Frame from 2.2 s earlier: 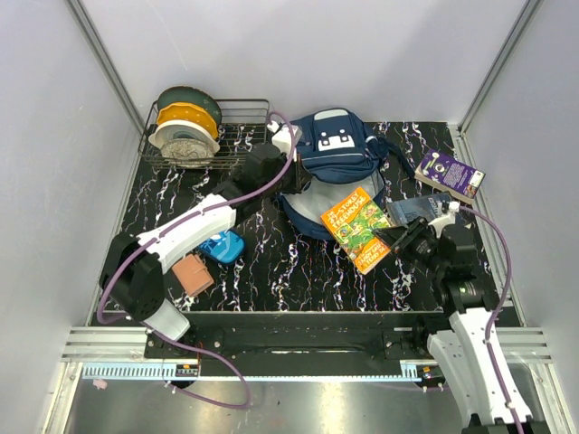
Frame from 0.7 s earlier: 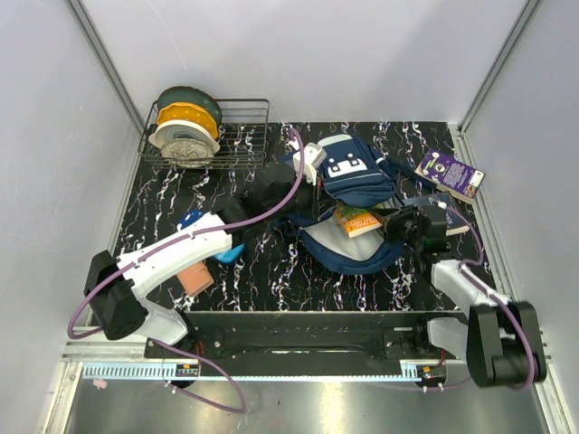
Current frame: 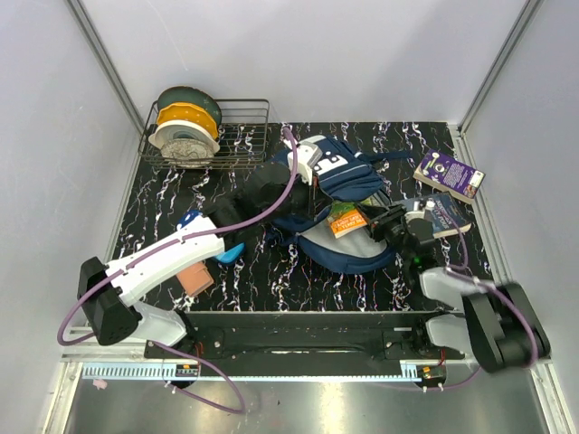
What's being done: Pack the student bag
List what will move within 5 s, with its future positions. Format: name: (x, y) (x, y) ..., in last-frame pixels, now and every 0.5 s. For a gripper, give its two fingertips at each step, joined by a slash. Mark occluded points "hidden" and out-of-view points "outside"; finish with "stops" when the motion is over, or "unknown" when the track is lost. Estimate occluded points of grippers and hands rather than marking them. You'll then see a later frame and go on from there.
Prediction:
navy blue backpack: (337, 204) (339, 209) (341, 213) (343, 217) (341, 216) (339, 215) (338, 213) (330, 204) (324, 206) stops
orange and green book: (349, 210) (348, 207) (347, 204) (346, 201) (343, 200) (340, 200) (337, 199) (330, 189) hidden hidden hidden
blue Nineteen Eighty-Four book: (435, 218) (435, 218) (435, 218) (435, 218) (435, 218) (435, 218) (435, 218) (426, 216) stops
left gripper: (330, 204)/(332, 200) (335, 207)/(337, 202) (340, 209)/(341, 204) (344, 211)/(346, 206) (337, 206)/(339, 201) (330, 201)/(331, 196) (322, 196)/(324, 191) (310, 195)/(312, 191) (306, 211)/(320, 202) (365, 186)/(379, 177) (391, 202)/(409, 196)
right gripper: (356, 205)/(359, 210) (355, 206)/(358, 210) (354, 207)/(357, 211) (353, 207)/(356, 212) (355, 211)/(361, 218) (356, 215)/(366, 225) (358, 219)/(371, 232) (382, 228)/(393, 242) (395, 208)/(407, 218) (419, 210)/(429, 222) (427, 218)/(434, 233)

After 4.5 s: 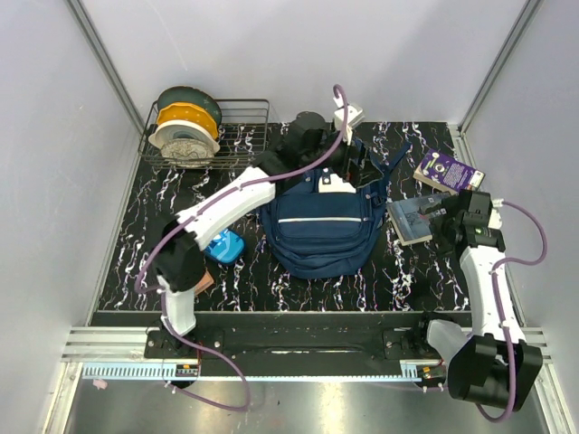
blue Nineteen Eighty-Four book: (423, 219) (425, 218) (425, 218) (425, 218) (425, 215) (424, 216) (416, 241) (411, 244) (410, 244) (410, 243) (415, 241)
left gripper: (369, 184)/(384, 175) (393, 203)/(411, 198) (397, 209)/(415, 204) (396, 210)/(414, 205) (396, 210)/(413, 205) (393, 214)/(411, 210) (398, 211)/(416, 206) (393, 225)/(412, 223) (393, 228)/(412, 228) stops
right gripper: (421, 211)/(431, 222) (427, 219)/(434, 234) (429, 222)/(434, 236) (429, 224)/(433, 236) (428, 224)/(432, 236) (429, 225)/(432, 235) (422, 248)/(426, 254) (419, 241)/(427, 259) stops

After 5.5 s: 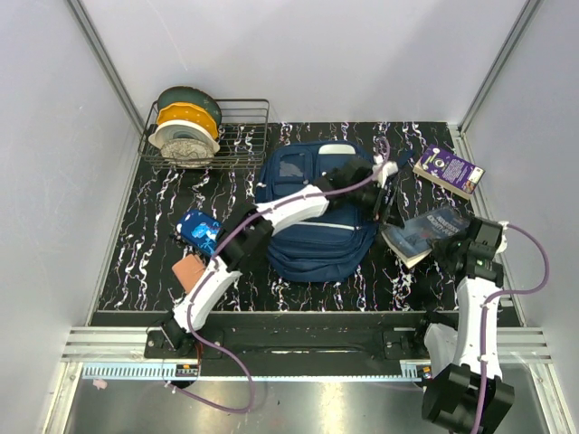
blue Nineteen Eighty-Four book: (425, 235) (404, 204) (371, 204) (352, 203) (337, 197) (335, 179) (338, 175) (342, 185) (358, 196) (386, 211) (414, 226)
left gripper: (388, 225)/(404, 227) (367, 183)/(379, 179) (356, 177)/(367, 171) (348, 180)/(358, 175) (332, 176)/(338, 173) (324, 160)/(328, 157) (325, 157)/(329, 154) (325, 165)/(337, 160) (323, 191)/(343, 180) (325, 234)/(346, 218) (326, 276)/(349, 256)
right gripper: (427, 241)/(431, 247) (409, 214)/(413, 218) (380, 212)/(384, 215) (366, 210)/(371, 215) (367, 204)/(381, 216) (360, 208)/(369, 224) (352, 204)/(359, 217) (350, 200)/(356, 208) (365, 210)/(369, 215) (390, 223)/(393, 228) (415, 236)/(417, 242)

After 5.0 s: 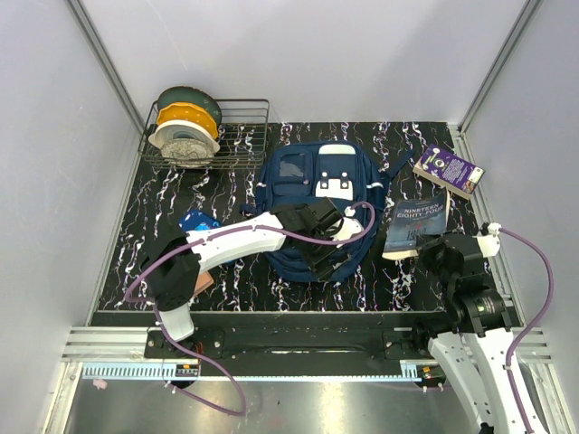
navy blue backpack: (319, 211) (319, 211) (319, 211) (319, 211) (321, 210) (324, 207) (328, 205) (329, 203) (331, 204) (333, 209) (335, 214)
blue Nineteen Eighty-Four book: (416, 227) (411, 228) (409, 229) (408, 229) (400, 230) (380, 231) (361, 231) (352, 211) (352, 206) (353, 204) (352, 197)
left gripper: (327, 279)/(349, 259) (323, 270)/(342, 255) (321, 270)/(339, 256) (321, 266)/(332, 258) (323, 252)/(328, 249) (329, 223)/(334, 220) (335, 194)/(339, 191) (337, 193)/(342, 190) (340, 193)/(345, 190) stops
right gripper: (417, 237)/(419, 243) (413, 237)/(415, 243) (410, 238)/(412, 244) (409, 238)/(411, 245) (402, 239)/(405, 245) (385, 239)/(388, 245) (368, 240)/(372, 244) (358, 218)/(363, 223) (358, 212)/(363, 218) (358, 212)/(363, 217) (351, 204)/(354, 210)

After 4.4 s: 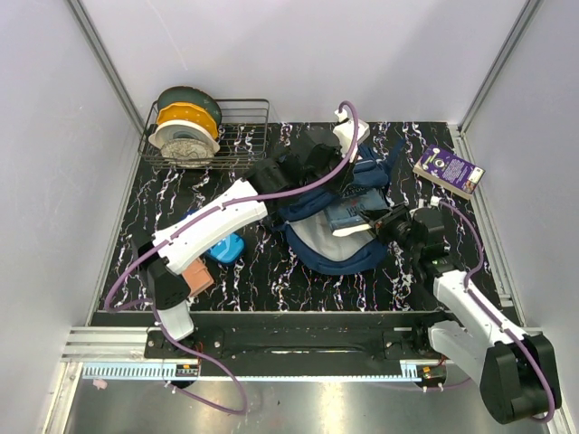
navy blue backpack: (333, 208) (335, 213) (336, 217) (341, 226) (357, 237) (353, 222) (344, 221) (331, 216) (326, 214) stops
blue Nineteen Eighty-Four book: (353, 205) (352, 198) (348, 195) (351, 209) (373, 227) (368, 223) (366, 219) hidden hidden hidden hidden
left gripper: (341, 193)/(346, 191) (341, 197)/(345, 194) (338, 200)/(343, 197) (338, 203)/(342, 200) (332, 199)/(336, 195) (316, 201)/(321, 197) (309, 206)/(313, 202) (319, 214)/(330, 205) (323, 216)/(339, 202) stops
right gripper: (359, 212)/(364, 218) (352, 205)/(355, 211) (347, 201)/(350, 207) (354, 216)/(361, 226) (386, 222)/(394, 244) (384, 222)/(395, 237) (382, 222)/(391, 236) (406, 177)/(415, 191) (448, 162)/(454, 178) (457, 166)/(464, 179) (455, 168)/(463, 180)

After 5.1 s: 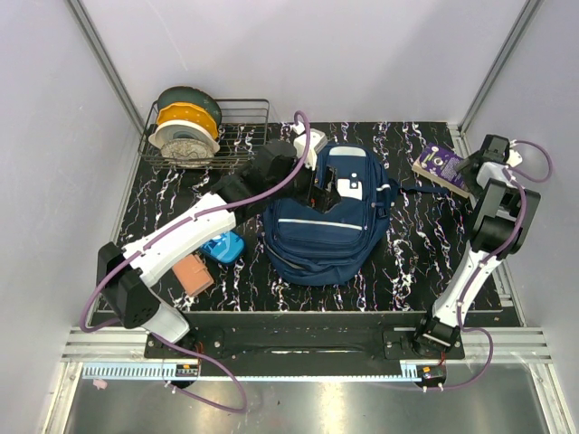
purple book: (447, 169) (444, 166) (441, 161) (436, 184) (430, 207) (424, 228) (422, 237) (422, 237) (420, 239) (416, 242) (413, 241)
left gripper: (325, 212)/(342, 199) (324, 213)/(341, 201) (323, 214)/(340, 202) (324, 214)/(342, 201) (329, 214)/(348, 202) (356, 219)/(376, 213) (375, 232)/(396, 229) (388, 250)/(410, 252) (395, 262)/(418, 265) stops
right gripper: (455, 168)/(462, 180) (455, 172)/(461, 181) (459, 170)/(462, 178) (451, 196)/(455, 205) (443, 218)/(448, 228) (437, 215)/(447, 232) (434, 213)/(445, 233) (432, 211)/(444, 231) (433, 218)/(443, 237) (433, 229)/(441, 246) (429, 226)/(438, 241)

